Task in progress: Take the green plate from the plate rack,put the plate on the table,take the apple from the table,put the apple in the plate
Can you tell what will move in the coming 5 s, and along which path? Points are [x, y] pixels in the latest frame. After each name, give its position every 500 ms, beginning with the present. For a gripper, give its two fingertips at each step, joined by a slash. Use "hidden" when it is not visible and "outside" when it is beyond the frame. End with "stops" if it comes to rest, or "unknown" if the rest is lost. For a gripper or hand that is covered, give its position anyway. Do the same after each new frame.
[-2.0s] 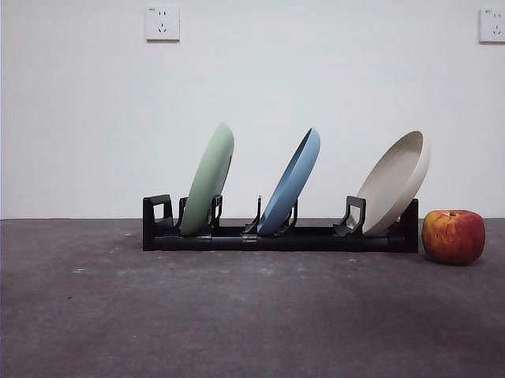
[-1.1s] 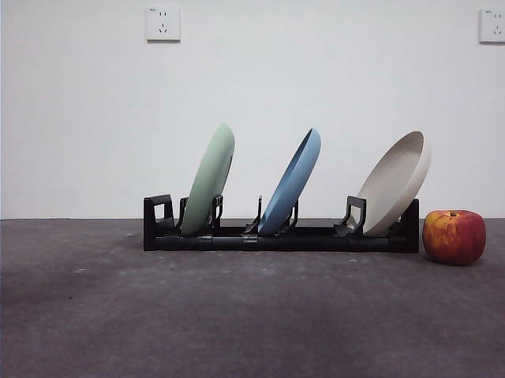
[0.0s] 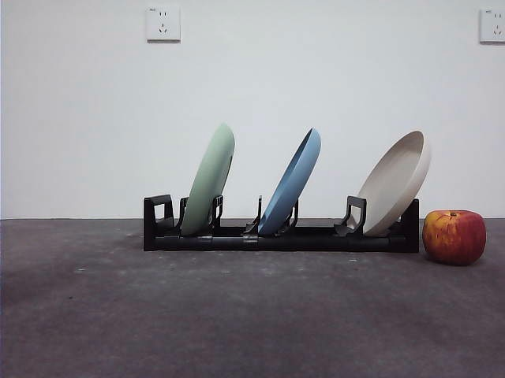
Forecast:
green plate: [208, 180] [208, 180] [208, 180] [208, 180] [210, 177] [211, 131] [196, 75] [212, 86] [238, 259] [252, 282] [252, 282]
left gripper: outside [91, 20]/[120, 2] [182, 98]/[222, 78] [213, 145]/[255, 130] [223, 149]/[236, 149] [221, 96]/[229, 97] [211, 42]/[218, 44] [235, 70]/[241, 73] [240, 252]/[251, 273] [247, 252]/[275, 289] [241, 81]/[293, 98]

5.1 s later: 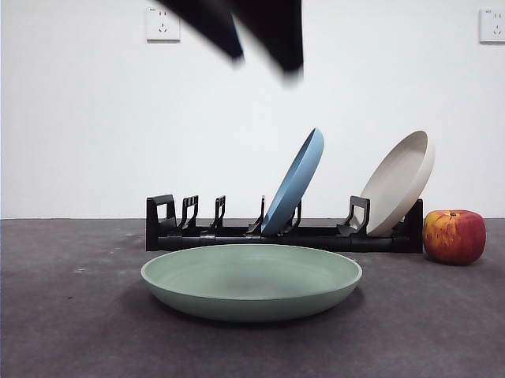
red apple: [454, 237] [454, 237] [454, 237] [456, 237] [442, 208] [343, 168] [263, 220] [263, 250] [263, 255] stops
right gripper: outside [424, 164]/[493, 170] [421, 230]/[483, 223] [432, 247]/[489, 246] [414, 220]/[469, 216] [309, 184]/[371, 178] [227, 238]/[295, 230] [225, 270]/[299, 263] [284, 132]/[359, 154] outside outside

